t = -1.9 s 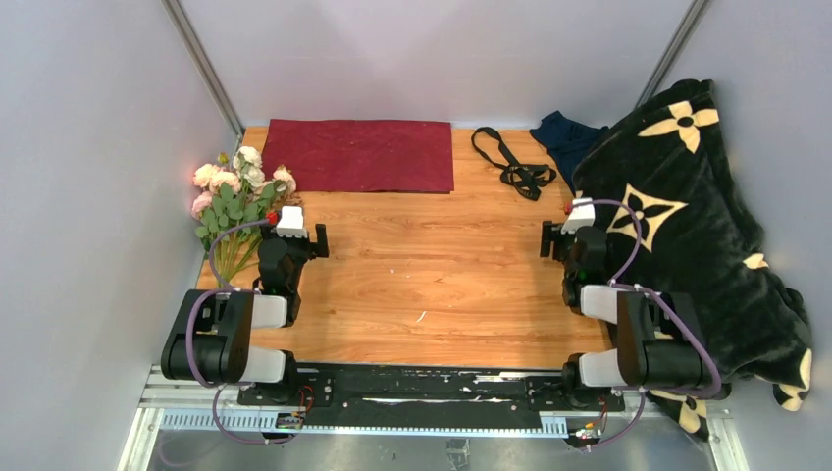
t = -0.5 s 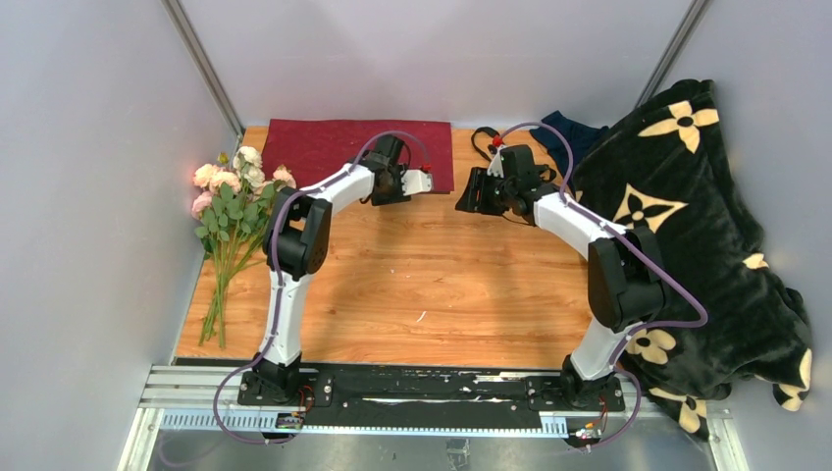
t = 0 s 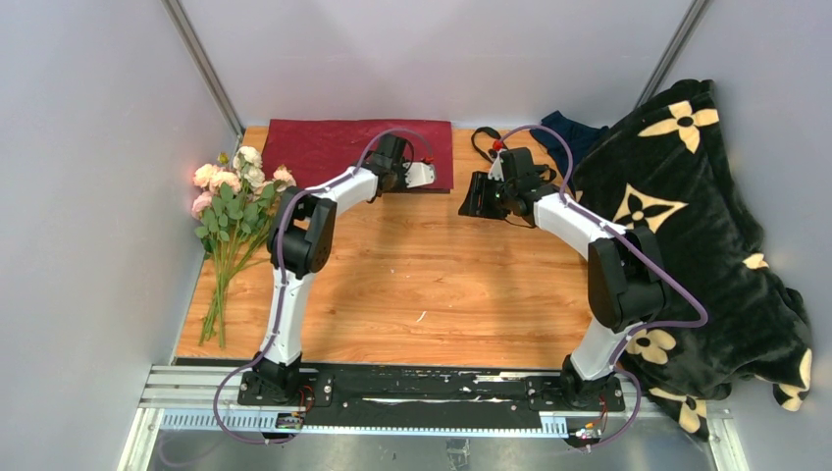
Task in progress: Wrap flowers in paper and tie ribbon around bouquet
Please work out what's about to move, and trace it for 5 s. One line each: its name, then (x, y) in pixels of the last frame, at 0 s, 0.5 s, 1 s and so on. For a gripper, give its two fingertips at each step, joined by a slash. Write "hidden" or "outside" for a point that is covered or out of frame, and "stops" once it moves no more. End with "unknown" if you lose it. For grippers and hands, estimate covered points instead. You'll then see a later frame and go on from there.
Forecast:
dark red wrapping paper: (359, 156) (359, 155) (359, 155) (363, 157) (363, 157) (388, 147) (463, 117) (535, 90) (507, 123) (479, 148) (452, 173)
robot's left gripper: (383, 175)/(384, 182) (382, 172)/(383, 176) (381, 172)/(381, 172) (384, 158)/(384, 158) (385, 160)/(385, 160) (386, 164)/(386, 164) (374, 156)/(394, 186) (353, 137)/(377, 183) (373, 129)/(395, 173) (369, 145)/(369, 145) (334, 136)/(334, 136)
robot's right gripper: (459, 212)/(473, 214) (460, 214)/(474, 215) (459, 215)/(474, 216) (429, 175)/(445, 191) (438, 169)/(445, 189) (433, 146)/(436, 158) (443, 128)/(443, 128) (476, 57)/(476, 57) (441, 95)/(441, 95) (463, 116)/(511, 87) (522, 233)/(556, 191)

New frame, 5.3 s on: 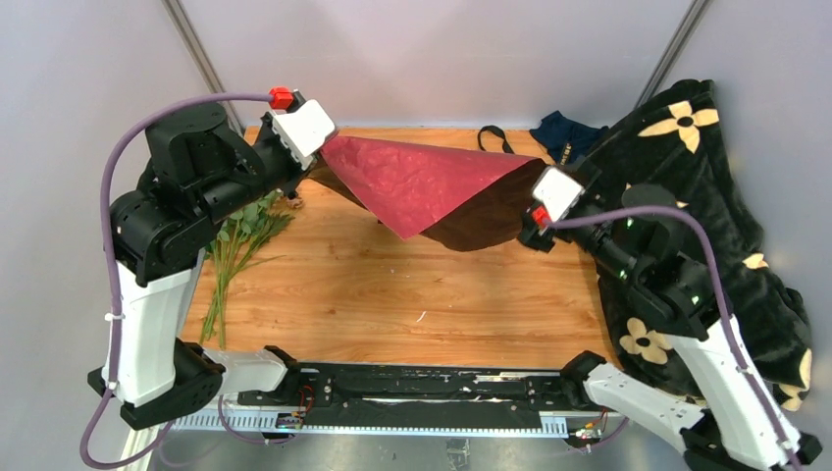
dark red wrapping paper: (435, 189) (425, 201) (418, 207) (419, 205) (383, 243) (398, 244) (415, 252) (410, 257) stops
cream rose stem: (221, 219) (221, 219) (221, 219) (221, 219) (221, 219) (221, 219) (221, 219) (221, 219) (221, 219) (222, 218) (231, 197)
robot's left gripper: (328, 144)/(328, 144) (324, 146)/(324, 146) (320, 133)/(320, 133) (300, 153)/(300, 153) (297, 166)/(297, 166) (373, 165)/(373, 165) (358, 150)/(380, 175) (265, 189)/(289, 202) (220, 255)/(232, 258) (218, 252)/(225, 253) (218, 242)/(219, 242)
robot's right gripper: (520, 209)/(553, 167) (505, 212)/(518, 174) (486, 237)/(486, 232) (497, 210)/(497, 210) (500, 184)/(500, 184) (482, 175)/(482, 175) (492, 190)/(516, 187) (464, 217)/(467, 216) (465, 244)/(466, 244) (462, 241)/(465, 240) (464, 236)/(467, 235)

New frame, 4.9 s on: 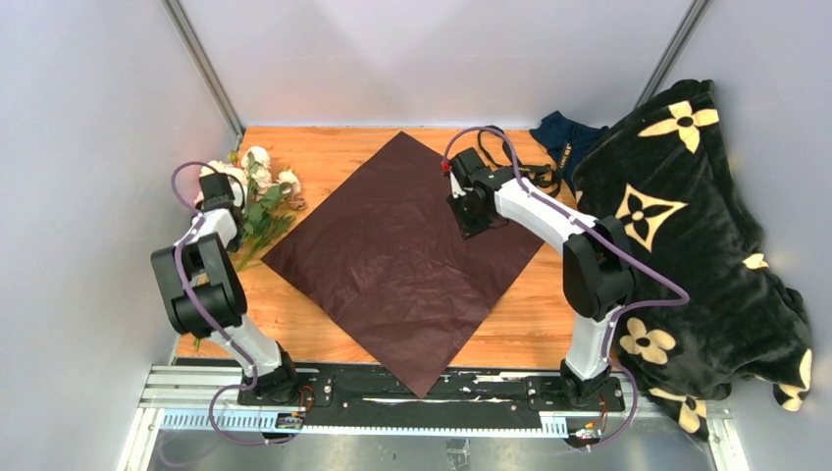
cream rose stem: (226, 213) (265, 83) (358, 112) (373, 123) (411, 158) (413, 175) (416, 191) (417, 202) stops
pink rose stem: (214, 239) (221, 234) hidden hidden (221, 234) (223, 230) (224, 226) (247, 205) (318, 143) (356, 139) (378, 162)
robot's left gripper: (220, 247)/(220, 247) (265, 143)/(265, 143) (358, 184)/(358, 184) (354, 181)/(371, 202) (237, 226)/(269, 228) (204, 250)/(229, 253) (196, 261)/(212, 263) (189, 242)/(190, 242) (277, 154)/(277, 154) (359, 192)/(359, 193) (292, 168)/(327, 186)
robot's right gripper: (464, 237)/(467, 236) (410, 208)/(426, 195) (353, 165)/(360, 152) (356, 148)/(356, 148) (410, 170)/(410, 170) (410, 191)/(431, 189) (408, 172)/(431, 165) (412, 180)/(436, 172) (358, 179)/(371, 161) (343, 164)/(349, 153) (387, 129)/(387, 129)

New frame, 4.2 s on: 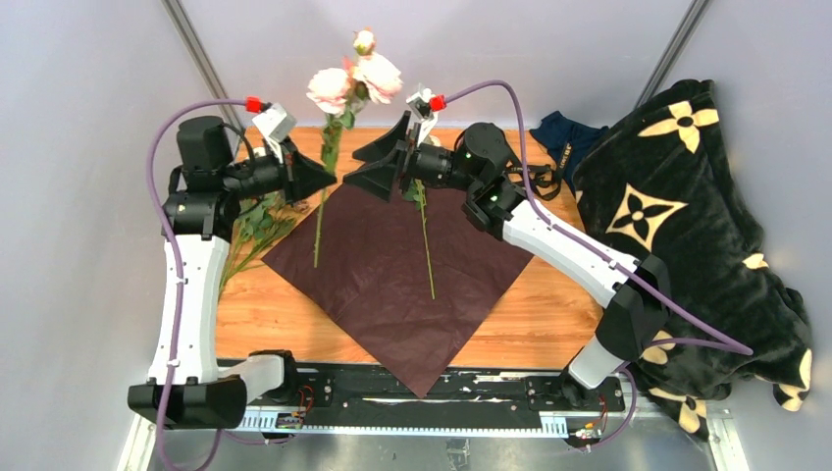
pink rose stem: (341, 124) (363, 146) (385, 169) (407, 192) (387, 207) stops
pink rose stem: (234, 226) (234, 226) (234, 226) (234, 226) (230, 225) (229, 225) (195, 144) (274, 134) (363, 130) (397, 159) (414, 186)
robot's left gripper: (334, 176)/(335, 176) (358, 187)/(364, 198) (252, 191)/(290, 203) (213, 231)/(250, 239) (214, 247)/(225, 250) (223, 244)/(233, 246) (196, 195)/(196, 196) (327, 166)/(327, 166) (367, 194)/(367, 194) (284, 180)/(320, 203) (220, 228)/(244, 236)
robot's right gripper: (344, 176)/(352, 155) (347, 155)/(347, 155) (397, 150)/(397, 150) (402, 191)/(406, 190) (415, 173)/(430, 169) (415, 172)/(429, 168) (423, 166)/(438, 161) (370, 170)/(380, 155) (354, 155)/(354, 152) (390, 137)/(390, 137) (407, 188)/(411, 187)

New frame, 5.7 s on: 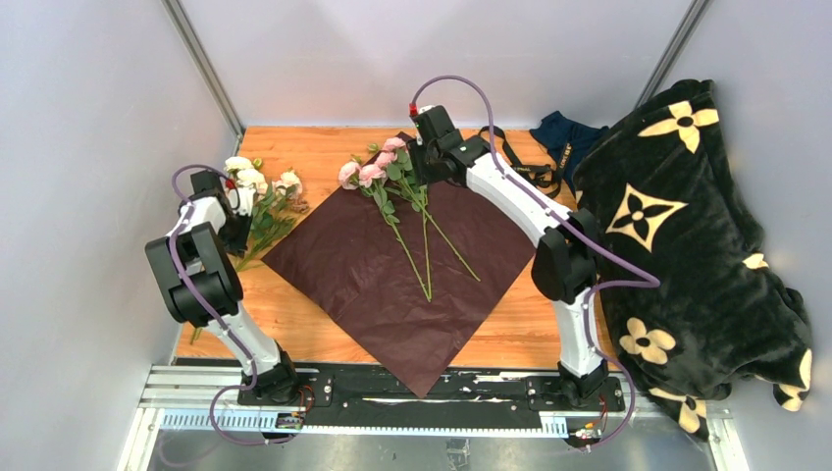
white rose stem: (235, 217) (233, 217) (233, 217) (236, 216) (259, 108) (391, 109) (395, 107) (391, 178) (393, 189) (391, 195) (390, 196)
robot's left gripper: (237, 254)/(243, 255) (234, 255)/(239, 255) (222, 247)/(233, 249) (231, 260)/(232, 260) (259, 187)/(259, 187) (363, 201)/(363, 201) (310, 184)/(342, 208) (205, 243)/(244, 252) (206, 262)/(241, 273) stops
robot's right gripper: (419, 178)/(432, 174) (421, 180)/(433, 176) (423, 183)/(435, 178) (425, 185)/(437, 181) (408, 183)/(422, 175) (352, 173)/(362, 159) (374, 141)/(374, 141) (398, 206)/(407, 201) (418, 226)/(444, 215) (426, 250)/(434, 248) (401, 257)/(428, 247)

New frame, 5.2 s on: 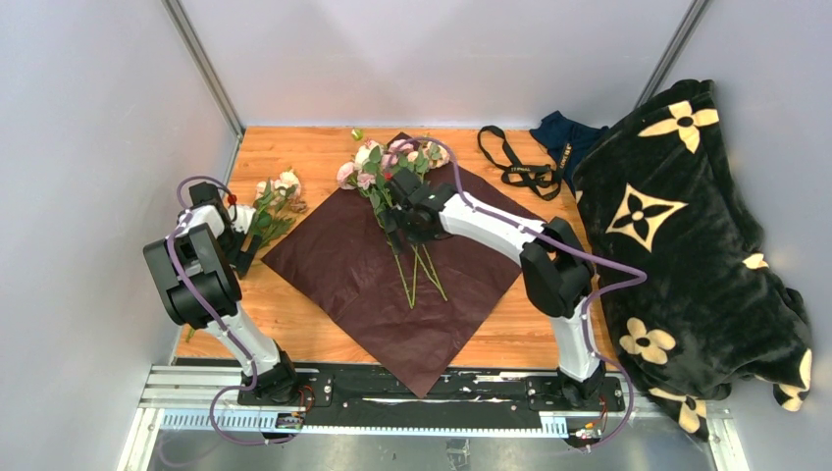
peach rose stem: (263, 221) (263, 221) (263, 221) (263, 221) (259, 222) (242, 160) (263, 96) (345, 113) (385, 145) (399, 185) (406, 192)
robot's left gripper: (208, 266)/(242, 276) (210, 266)/(243, 277) (211, 266)/(244, 277) (218, 265)/(240, 272) (218, 255)/(233, 260) (215, 242)/(216, 242) (310, 164)/(310, 164) (371, 202)/(371, 202) (281, 194)/(315, 218) (211, 240)/(246, 256) (222, 254)/(242, 265)
robot's right gripper: (398, 251)/(428, 238) (396, 261)/(422, 241) (412, 254)/(425, 249) (414, 253)/(423, 250) (410, 232)/(426, 226) (414, 226)/(430, 219) (380, 194)/(392, 181) (356, 173)/(357, 173) (400, 162)/(400, 162) (412, 207)/(418, 205) (412, 198)/(432, 191)

